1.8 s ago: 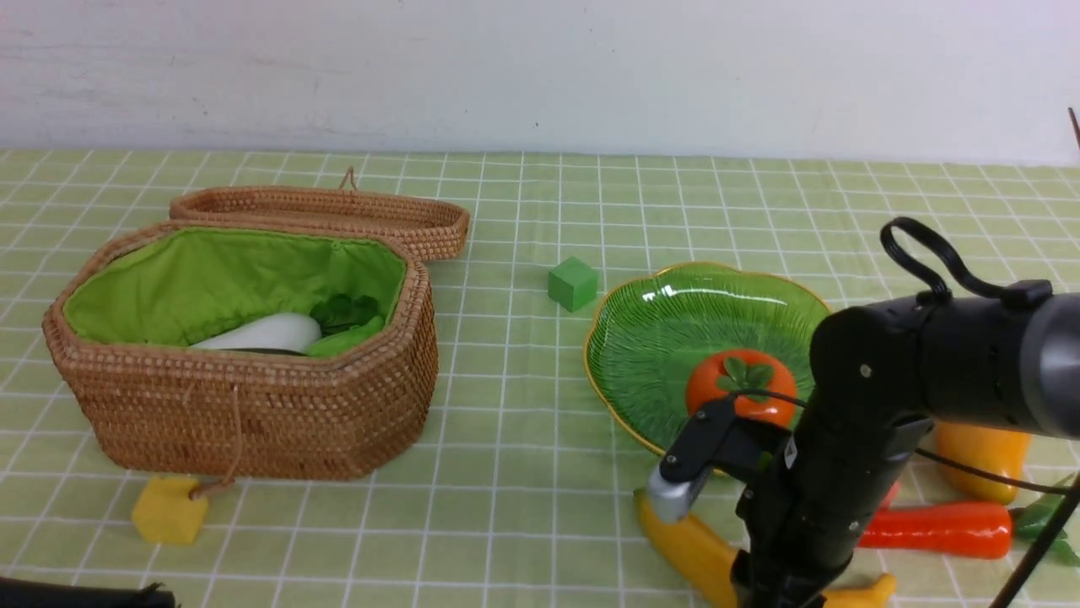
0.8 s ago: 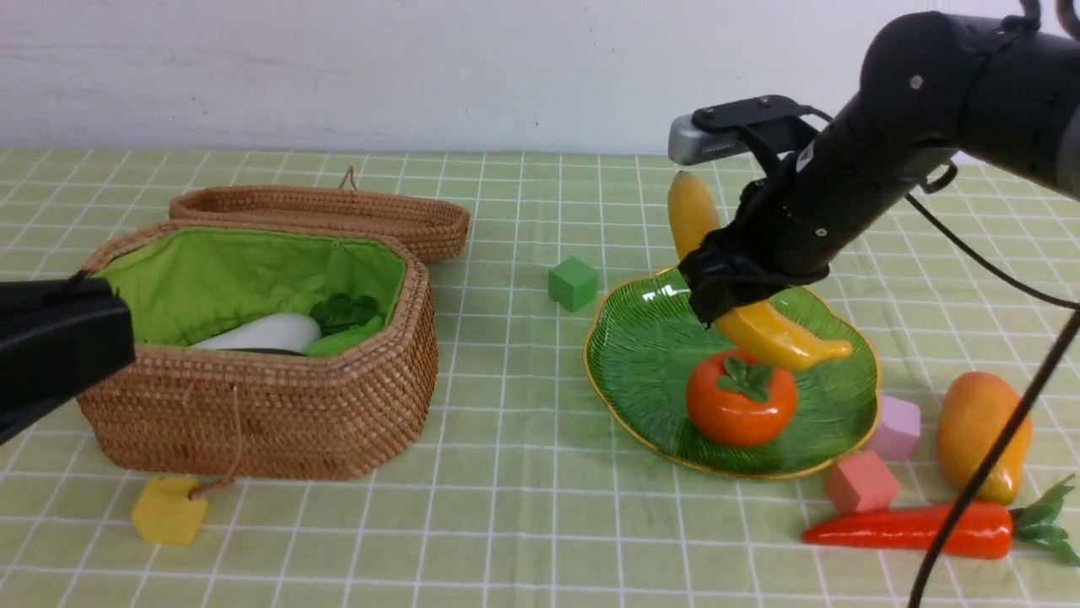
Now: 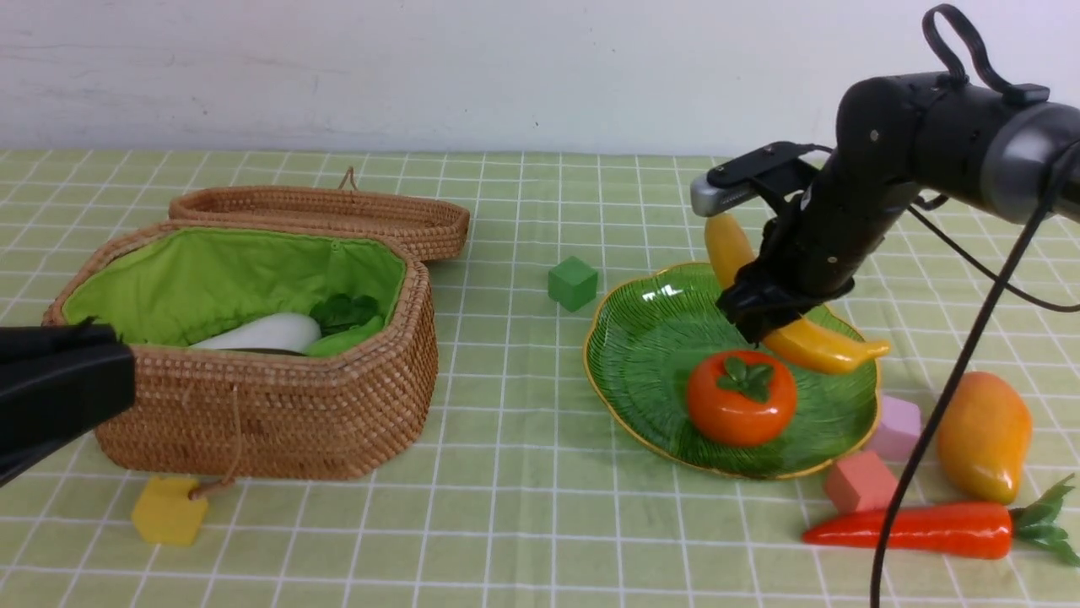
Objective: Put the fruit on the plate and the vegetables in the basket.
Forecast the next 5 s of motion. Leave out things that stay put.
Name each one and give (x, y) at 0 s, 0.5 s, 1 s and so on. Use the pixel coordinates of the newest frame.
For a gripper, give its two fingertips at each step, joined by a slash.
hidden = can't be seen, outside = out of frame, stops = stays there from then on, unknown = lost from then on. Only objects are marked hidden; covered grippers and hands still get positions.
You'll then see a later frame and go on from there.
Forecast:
yellow banana: (775, 316) (776, 370) (767, 357) (752, 355) stops
red-orange carrot with green leaves: (952, 529) (952, 529) (952, 529) (952, 529) (952, 529) (951, 532) (949, 538) (946, 544) (940, 549) (934, 554) (919, 546)
robot's left gripper: (111, 358)/(117, 365) (110, 357)/(117, 367) (110, 356)/(118, 367) (111, 358)/(120, 371) (134, 477)/(142, 492) (125, 574)/(133, 591) stops
robot's right gripper: (746, 332)/(776, 316) (742, 345)/(798, 320) (845, 265)/(854, 262) (988, 432)/(994, 428) (992, 514)/(1017, 494) (955, 562)/(963, 484) (964, 586)/(959, 518) (960, 589)/(954, 536) outside/(956, 553) (970, 606)/(968, 548) outside/(945, 551)

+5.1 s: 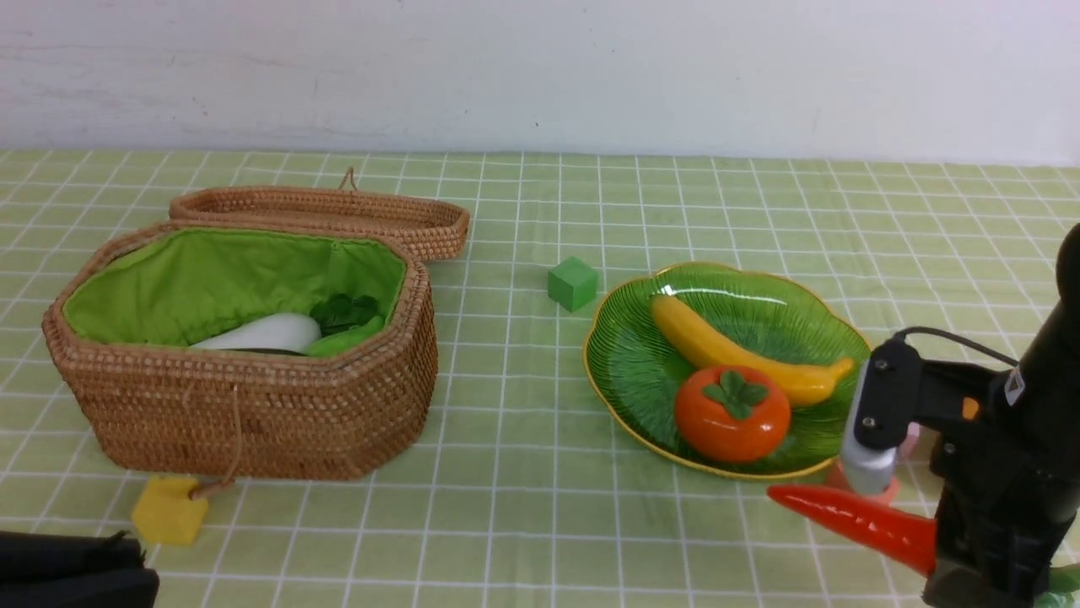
red-orange carrot with green leaves: (915, 542) (918, 535) (786, 443) (441, 202) (246, 194) (246, 269) (268, 293) stops
orange-yellow mango: (984, 436) (984, 436) (984, 436) (984, 436) hidden (984, 436) (984, 436) (984, 436) (987, 440) (991, 445) (900, 305)
robot's left gripper: (125, 571)/(134, 591) (124, 570)/(134, 590) (50, 422)/(65, 434) outside outside outside (119, 503)/(129, 523) (128, 524)/(137, 546) (129, 517)/(138, 539) (130, 518)/(139, 540) (125, 505)/(134, 527)
robot's right gripper: (941, 603)/(946, 546) (945, 597)/(951, 539) (788, 500)/(813, 449) (373, 241)/(420, 192) (240, 240)/(281, 193) (336, 261)/(393, 193) (888, 180)/(899, 177) (990, 389)/outside (938, 428)/(1027, 454) (937, 440)/(1020, 457) (871, 286)/(947, 283)

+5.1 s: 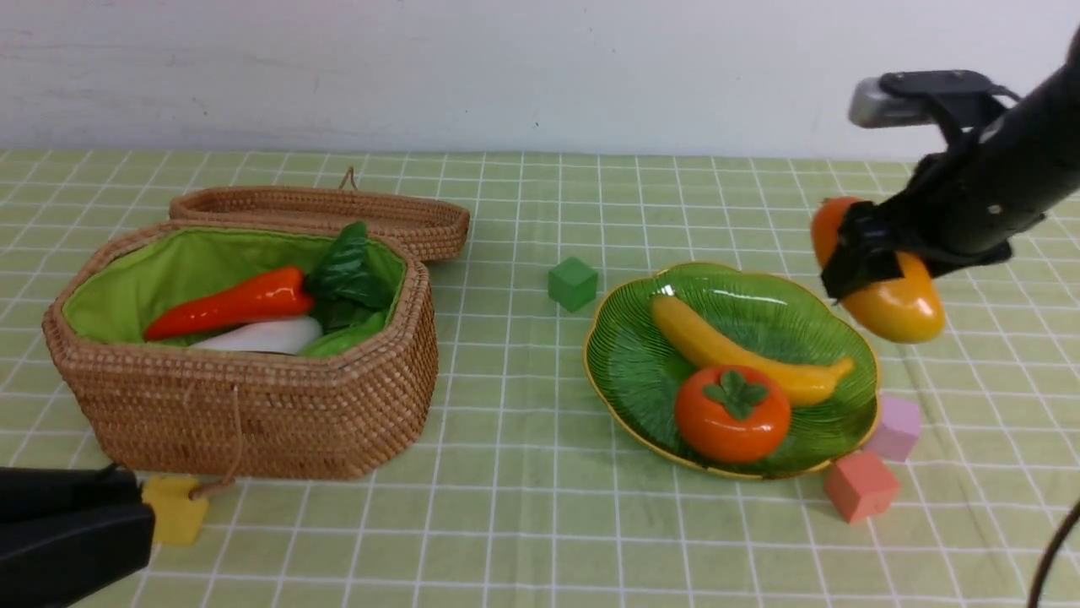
orange-yellow mango: (877, 270) (805, 308) (753, 319) stops
robot's left gripper: (124, 504)/(134, 526) (125, 502)/(134, 524) (125, 503)/(135, 525) (52, 530)/(52, 531) outside outside outside outside outside outside outside
robot's right gripper: (828, 284)/(898, 274) (752, 322)/(818, 307) (788, 292)/(853, 276) (1066, 311)/outside outside outside outside outside stops

